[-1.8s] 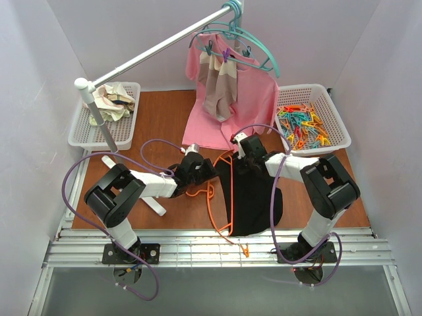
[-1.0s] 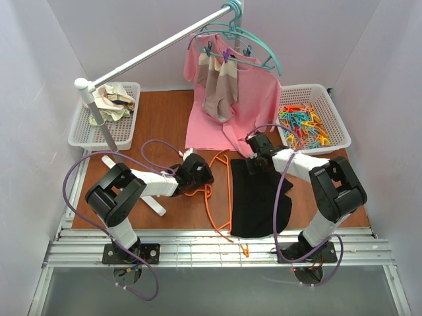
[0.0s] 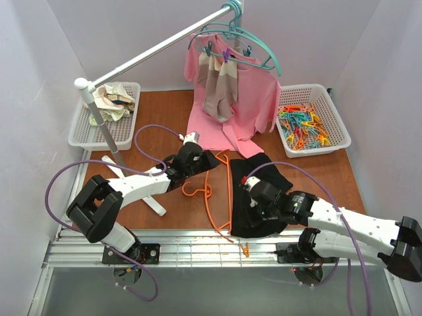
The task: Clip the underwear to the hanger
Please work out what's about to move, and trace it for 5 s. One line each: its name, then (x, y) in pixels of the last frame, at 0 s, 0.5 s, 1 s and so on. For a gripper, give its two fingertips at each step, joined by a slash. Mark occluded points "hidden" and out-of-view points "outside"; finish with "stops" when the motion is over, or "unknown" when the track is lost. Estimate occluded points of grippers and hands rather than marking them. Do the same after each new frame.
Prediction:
orange clothespin: (245, 250) (245, 250) hidden hidden hidden hidden hidden hidden (226, 169) stops
left gripper: (221, 161)/(220, 164) (218, 167)/(217, 170) (218, 169)/(217, 171) (218, 170)/(217, 173) (218, 171)/(217, 174) (219, 168)/(218, 171) (221, 161)/(220, 165) (222, 162)/(221, 166) (222, 163)/(221, 166) (225, 164)/(224, 167) (228, 165)/(227, 168)
right gripper: (245, 215)/(251, 225) (237, 249)/(245, 254) (235, 250)/(242, 255) (234, 250)/(240, 255) (235, 249)/(240, 254) (236, 225)/(239, 229) (234, 187)/(237, 190) (232, 179)/(234, 182) (230, 172)/(232, 175) (230, 170)/(232, 172) (231, 168)/(233, 171)

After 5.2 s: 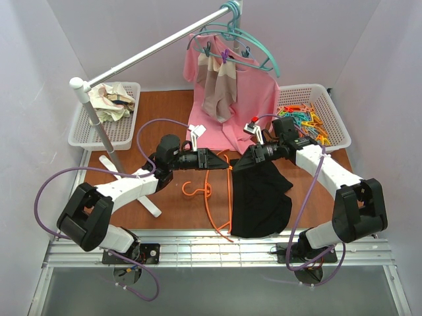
orange clothespin: (229, 168) (229, 169) (229, 170) (225, 170) (220, 169) (217, 169) (216, 170) (217, 165) (216, 163) stops
left gripper: (229, 165)/(228, 168) (229, 166)/(229, 169) (230, 168)/(229, 170) (226, 167)/(225, 170) (220, 166)/(219, 170) (218, 166)/(216, 170) (217, 166)/(215, 170) (217, 162)/(215, 167) (215, 160)/(213, 164) stops
right gripper: (231, 168)/(233, 171) (232, 169)/(234, 172) (233, 171)/(235, 174) (238, 170)/(240, 174) (244, 169)/(247, 173) (242, 168)/(245, 172) (238, 167)/(241, 170) (229, 168)/(232, 171) (223, 176)/(226, 179) (220, 181)/(223, 185) (218, 183)/(221, 186)

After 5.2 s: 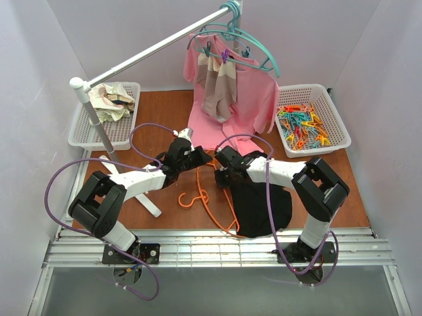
orange plastic hanger: (211, 195) (214, 195) (218, 194) stops
orange clothespin: (212, 162) (212, 163) (212, 163) (215, 163) (219, 163) (223, 163) (221, 168) (223, 171) (226, 172) (227, 173) (228, 175)
left gripper: (213, 158)/(211, 162) (212, 159)/(210, 163) (212, 160)/(210, 164) (215, 160)/(213, 164) (219, 160)/(217, 164) (223, 160)/(221, 164) (221, 166)/(219, 170) (223, 168)/(221, 172) (226, 169)/(225, 173) (227, 171)/(226, 175) (228, 173)/(226, 176)
right gripper: (218, 182)/(221, 186) (221, 181)/(224, 185) (224, 181)/(227, 184) (229, 178)/(233, 181) (235, 174)/(238, 177) (241, 171)/(244, 174) (239, 170)/(242, 173) stops

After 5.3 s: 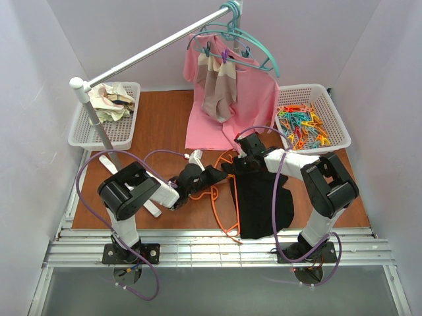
left gripper: (228, 174)/(227, 177) (229, 174)/(228, 178) (228, 172)/(228, 178) (228, 165)/(231, 177) (228, 164)/(232, 176) (226, 160)/(232, 174) (224, 157)/(231, 172) (222, 145)/(230, 159) (215, 156)/(217, 171) (218, 160)/(215, 173) (222, 162)/(218, 171)
right gripper: (235, 171)/(239, 173) (235, 171)/(238, 173) (234, 171)/(237, 174) (234, 171)/(237, 174) (234, 171)/(237, 174) (235, 164)/(239, 170) (235, 157)/(240, 167) (278, 128)/(274, 142) (299, 113)/(295, 126) (301, 111)/(297, 124) (300, 115)/(297, 125)

